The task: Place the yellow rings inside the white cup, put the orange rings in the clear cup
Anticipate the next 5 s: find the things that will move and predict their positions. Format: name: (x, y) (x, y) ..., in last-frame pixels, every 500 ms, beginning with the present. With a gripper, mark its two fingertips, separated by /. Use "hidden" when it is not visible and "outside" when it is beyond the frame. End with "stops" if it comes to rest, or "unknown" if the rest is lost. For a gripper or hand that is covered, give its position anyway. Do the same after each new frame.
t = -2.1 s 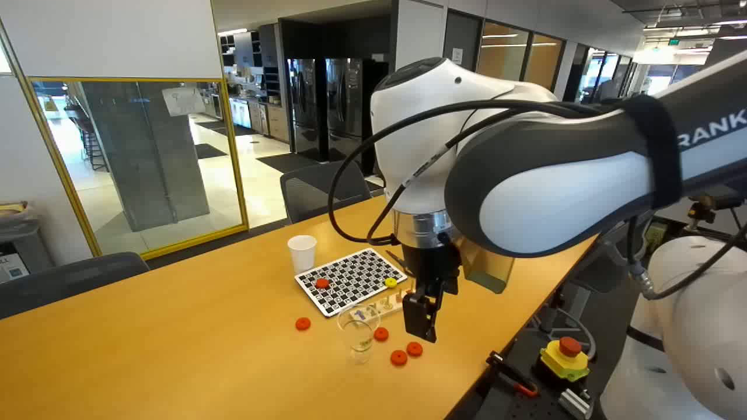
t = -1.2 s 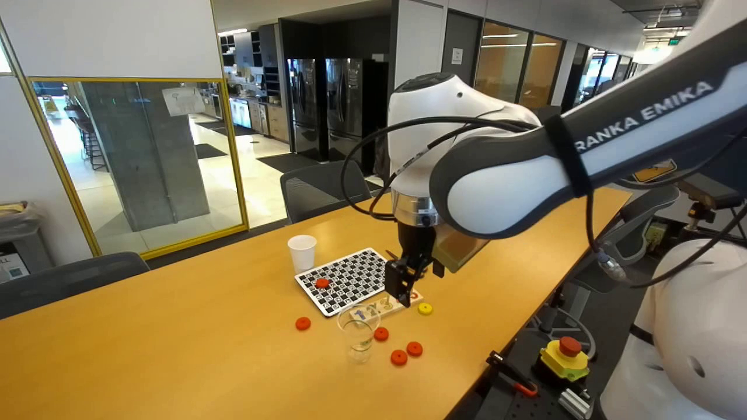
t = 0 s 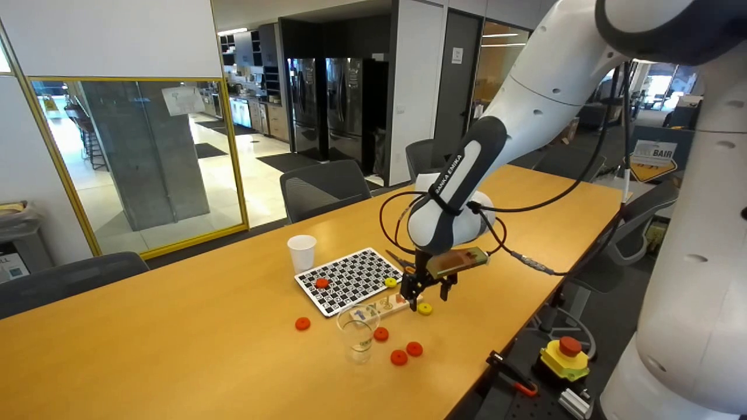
yellow ring: (425, 308) (425, 308) (425, 308) (425, 308) (425, 307) (426, 299) (395, 265) (334, 248) (313, 240) (303, 235) (301, 236)
gripper: (442, 299)/(414, 310) (437, 300)/(412, 309) (439, 303)/(414, 311) (439, 304)/(414, 312) (435, 307)/(419, 312) (432, 299)/(420, 303) (405, 261)/(392, 266) (338, 246)/(323, 249) (316, 244)/(302, 246) (310, 234)/(297, 235) (309, 236)/(296, 238)

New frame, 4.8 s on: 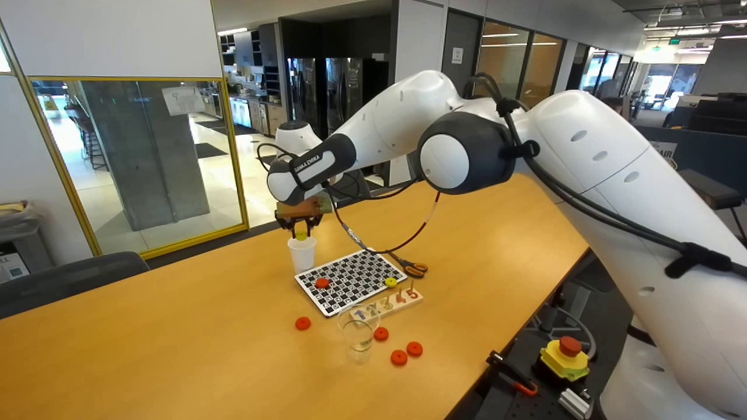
gripper: (309, 234)/(296, 236) (314, 236)/(294, 238) (325, 237)/(297, 241) (344, 237)/(316, 243) (382, 249)/(356, 256) (411, 275)/(387, 283) (410, 281)/(386, 290) (407, 281)/(382, 289) (405, 282)/(381, 290) (404, 280)/(381, 287) (398, 283)/(387, 286)

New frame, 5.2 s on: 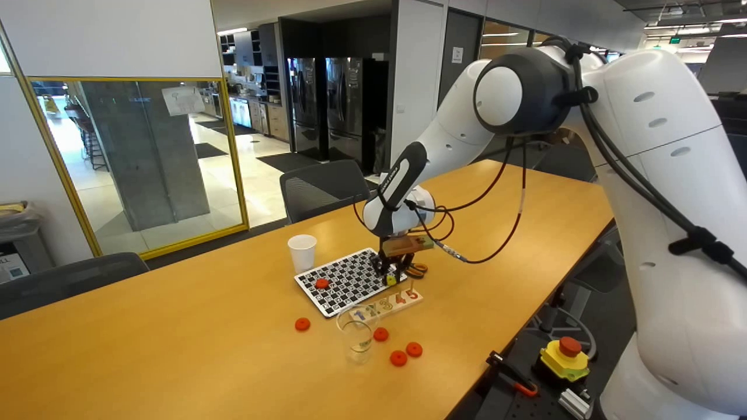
yellow ring: (391, 280) (360, 259) (341, 250) (322, 242) (311, 239) (308, 240) hidden hidden hidden hidden hidden
gripper: (397, 281)/(386, 284) (367, 260)/(355, 260) (339, 243)/(327, 244) (324, 239)/(312, 239) (317, 239)/(305, 240) (319, 239)/(300, 239) (325, 239)/(297, 240) (332, 259)/(302, 262) (343, 283)/(314, 288) stops

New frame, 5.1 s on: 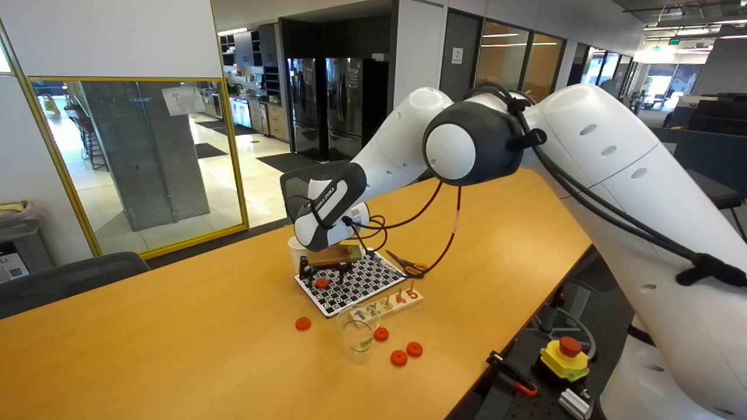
orange ring: (322, 284) (322, 284) (332, 283) (344, 283) (359, 293) (362, 309) (358, 331) (360, 351) stops
gripper: (340, 282)/(312, 286) (337, 280)/(316, 284) (341, 285)/(328, 288) (351, 276)/(338, 280) (370, 291)/(356, 297) (368, 308)/(353, 313) (365, 310)/(348, 316) (367, 295)/(335, 309) (329, 285)/(299, 303) (321, 303)/(296, 324) (318, 306)/(294, 325)

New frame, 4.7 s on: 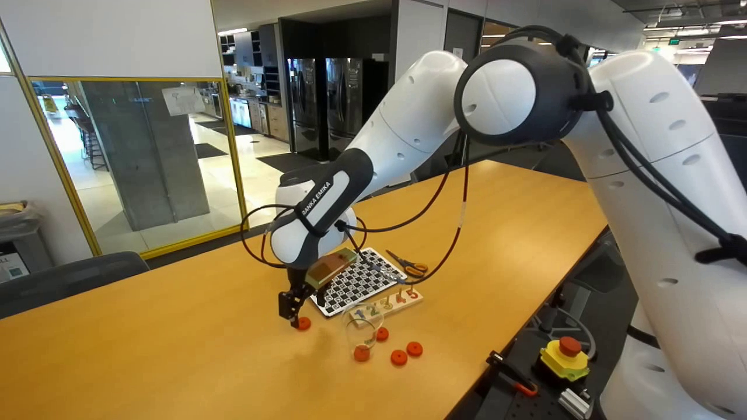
orange ring: (302, 323) (302, 323) (302, 323) (302, 323) (303, 323) (309, 319) (329, 302) (352, 297) (362, 299) (367, 307) (362, 336)
gripper: (320, 306)/(297, 326) (315, 306)/(292, 325) (313, 309)/(290, 329) (312, 311)/(289, 331) (309, 318)/(294, 331) (311, 315)/(300, 324) (329, 294)/(318, 303) (362, 294)/(350, 303) (365, 292)/(353, 300) (373, 303)/(361, 312) (377, 307)/(359, 320)

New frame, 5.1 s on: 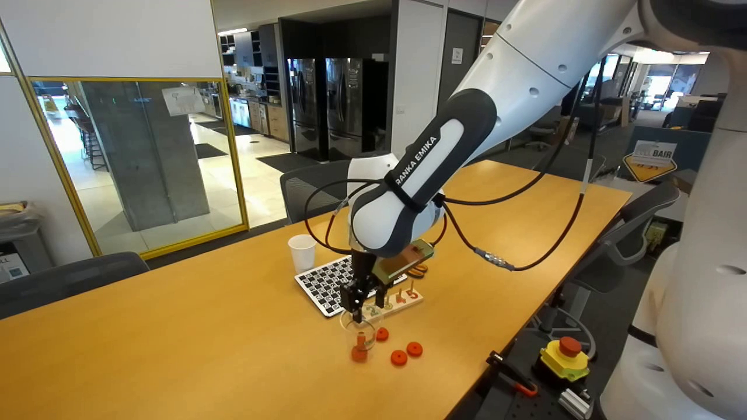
gripper: (378, 306)/(358, 320) (380, 292)/(359, 312) (398, 278)/(395, 301) (400, 285)/(406, 309) (392, 303)/(402, 326) (386, 319)/(398, 344) (379, 324)/(392, 349) stops

